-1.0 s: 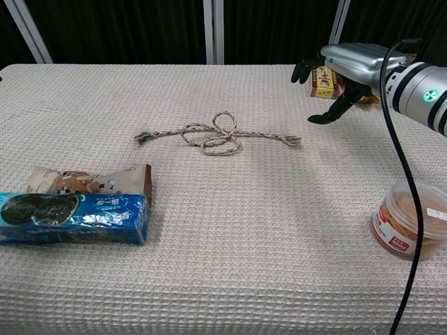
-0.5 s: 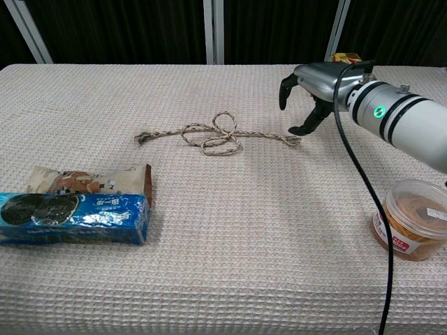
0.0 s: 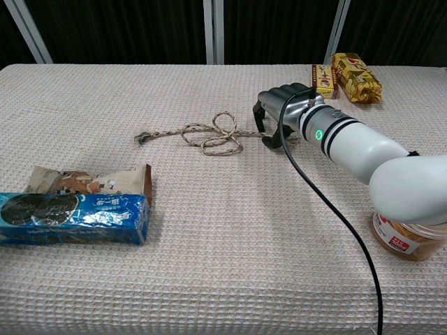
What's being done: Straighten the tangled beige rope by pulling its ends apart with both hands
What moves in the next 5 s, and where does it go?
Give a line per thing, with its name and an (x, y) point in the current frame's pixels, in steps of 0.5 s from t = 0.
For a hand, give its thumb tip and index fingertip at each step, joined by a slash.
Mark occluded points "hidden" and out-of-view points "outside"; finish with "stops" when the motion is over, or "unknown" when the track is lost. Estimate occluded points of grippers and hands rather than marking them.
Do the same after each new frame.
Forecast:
beige rope: (218, 135) (219, 135) (221, 134) (227, 129) (237, 122) (248, 120) (254, 119) (256, 119) (257, 118) (233, 100) (223, 107)
left robot hand: outside outside outside outside (101, 131)/(113, 97) (147, 138)/(152, 116) (166, 139)/(168, 128) (166, 133)/(168, 128) (146, 119)/(148, 114) (31, 102)/(35, 100) (15, 114)/(18, 111)
right robot hand: (263, 139)/(262, 132) (263, 134)/(263, 128) (271, 127)/(271, 121) (289, 107)/(290, 102) (311, 90)/(312, 85) (328, 83)/(330, 78) (338, 82)/(339, 77) (340, 83)/(342, 78) (355, 79)/(357, 73) (427, 75)/(430, 70) (428, 98)/(431, 92)

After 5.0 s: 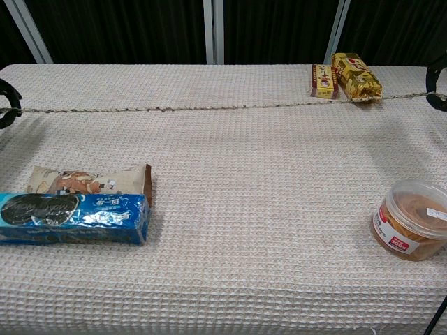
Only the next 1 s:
beige rope: (223, 107) (221, 119) (222, 132)
left robot hand: (15, 114)/(18, 111) (9, 121)/(12, 119) (16, 126)/(20, 125)
right robot hand: (428, 98)/(431, 92) (423, 118)/(425, 112) (421, 131)/(423, 125)

